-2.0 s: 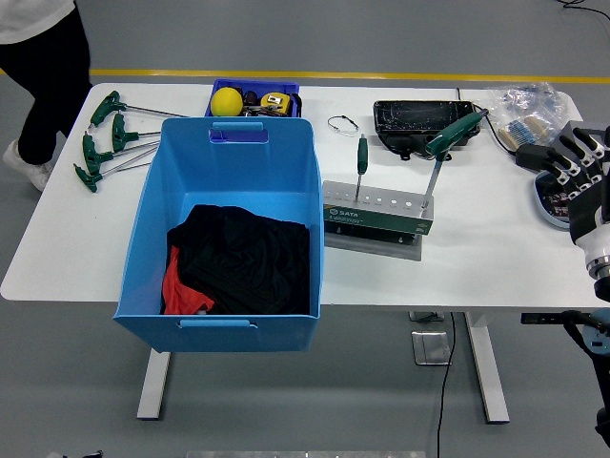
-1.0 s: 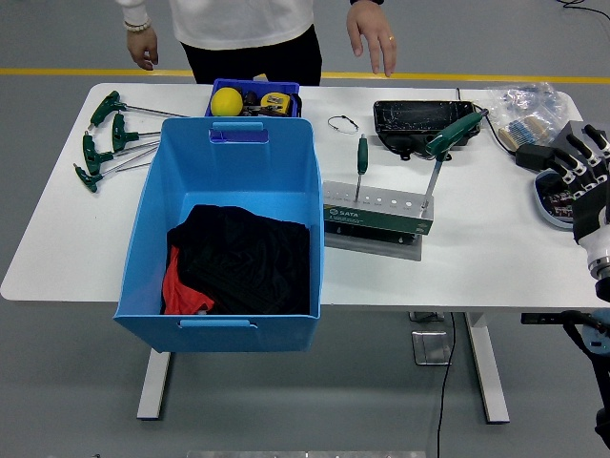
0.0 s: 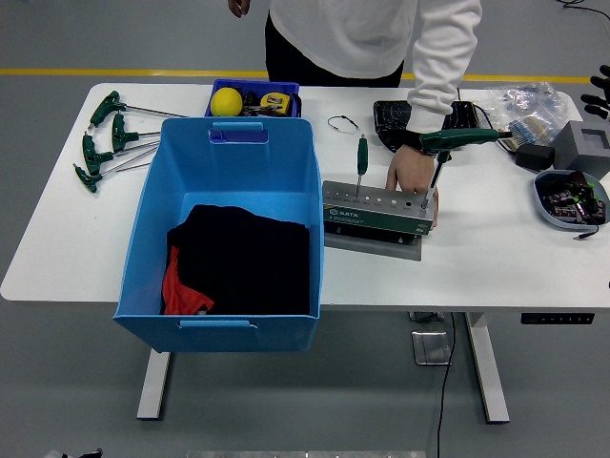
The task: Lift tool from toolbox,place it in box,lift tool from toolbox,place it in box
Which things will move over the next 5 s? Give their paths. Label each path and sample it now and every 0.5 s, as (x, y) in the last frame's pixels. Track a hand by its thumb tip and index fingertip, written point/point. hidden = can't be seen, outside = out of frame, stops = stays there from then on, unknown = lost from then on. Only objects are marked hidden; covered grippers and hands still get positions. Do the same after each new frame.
large green T-handle hex key: (451, 158) (452, 159) (452, 159) (451, 159) (451, 159) (451, 159) (451, 159) (451, 159) (450, 157) (452, 145) (463, 106)
right robot hand: (608, 110)/(602, 68) (485, 108)/(508, 43) (431, 154)/(437, 90) (416, 172)/(424, 124) (420, 174)/(436, 134) (422, 174)/(443, 136) (426, 177)/(448, 146) (424, 178)/(447, 147) (424, 172)/(449, 145) (436, 156)/(456, 132) (451, 111)/(476, 85)
human hand on the right: (388, 195)/(407, 209) (390, 196)/(409, 211) (388, 196)/(408, 211) (388, 196)/(408, 211) (388, 196)/(408, 211) (388, 196)/(408, 211) (388, 196)/(408, 211) (388, 196)/(408, 211) (388, 195)/(408, 209) (385, 188)/(407, 200) (354, 181)/(366, 194)

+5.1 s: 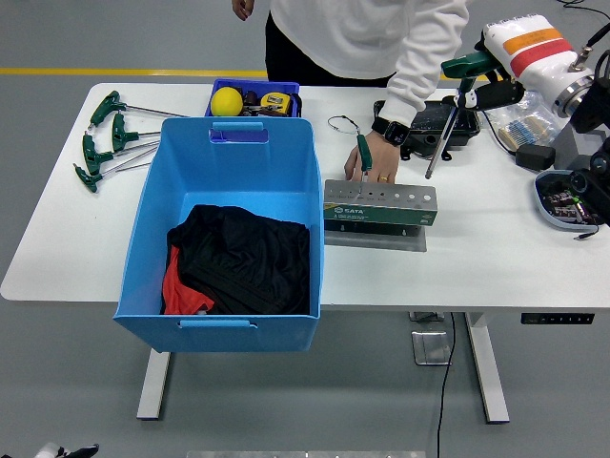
large green T-handle hex key: (465, 96) (451, 41) (331, 97) (255, 204) (233, 267) (209, 310) (215, 308) stops
right robot hand: (454, 101)/(480, 73) (429, 41)/(471, 11) (317, 103)/(339, 69) (250, 225)/(243, 178) (250, 248)/(223, 200) (257, 226)/(221, 174) (263, 193)/(238, 140) (321, 179)/(324, 144) (346, 189)/(352, 156) (348, 198)/(355, 167) (354, 206)/(359, 174)
left robot hand: (98, 447)/(72, 456) (97, 443)/(71, 456) (98, 443)/(71, 456) (96, 443)/(71, 456) (95, 447)/(69, 456) (94, 448)/(69, 456) (95, 444)/(71, 456) (101, 428)/(80, 451) stops

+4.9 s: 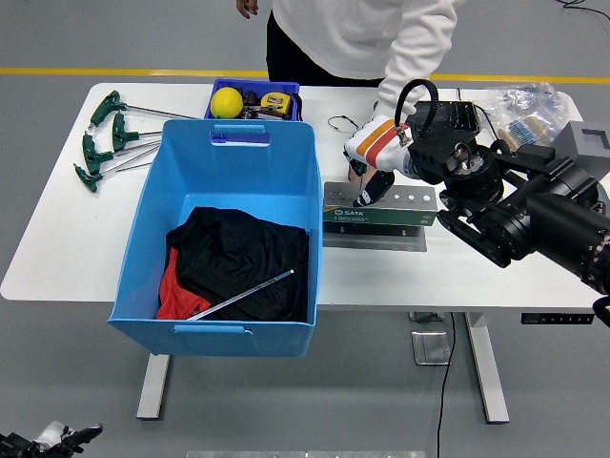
small green T-handle hex key: (362, 167) (363, 169) (369, 169) (375, 168) (374, 169) (357, 166) (338, 153) (314, 121) (273, 120) (252, 195) (253, 256)
right robot hand: (354, 205)/(358, 173) (356, 212)/(359, 180) (364, 213)/(367, 182) (369, 210)/(374, 181) (365, 208)/(373, 179) (344, 198)/(356, 168) (317, 178)/(332, 146) (288, 143)/(306, 111) (247, 144)/(260, 110) (234, 211)/(221, 173) (246, 227)/(195, 167)
left robot hand: (102, 428)/(82, 450) (101, 431)/(80, 454) (100, 433)/(80, 455) (101, 431)/(80, 454) (100, 432)/(80, 455) (96, 439)/(75, 456) (91, 446)/(68, 456) stops
human hand on the left: (255, 13)/(249, 18) (255, 13)/(249, 18) (256, 15)/(249, 19) (257, 17)/(251, 22) (259, 19)/(253, 23) (259, 18)/(252, 23) (262, 15)/(256, 19) (267, 11)/(260, 13) (268, 7)/(262, 8) outside outside
human hand on the right: (350, 180)/(356, 195) (350, 181)/(357, 195) (353, 181)/(361, 194) (362, 183)/(373, 196) (371, 188)/(384, 198) (369, 185)/(379, 197) (364, 181)/(370, 194) (348, 145)/(354, 156) (289, 79)/(296, 86) (197, 46)/(201, 53) (85, 41)/(72, 51)

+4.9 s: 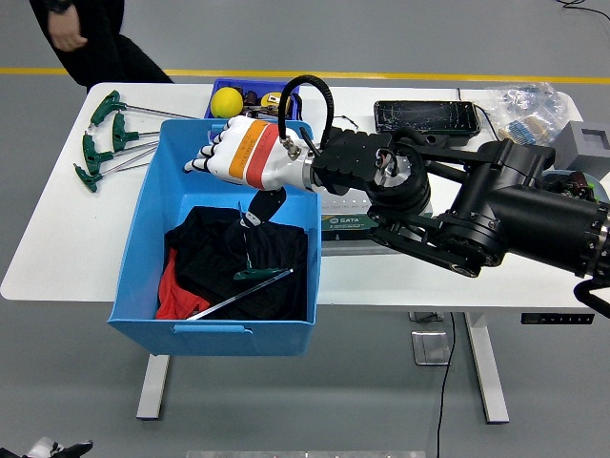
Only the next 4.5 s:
right robot hand: (236, 229)/(184, 171) (284, 218)/(237, 150) (367, 189)/(363, 121) (525, 150)/(503, 123) (608, 129)/(580, 124) (608, 131)/(577, 128) (608, 126)/(581, 122) (608, 123)/(571, 119) stops

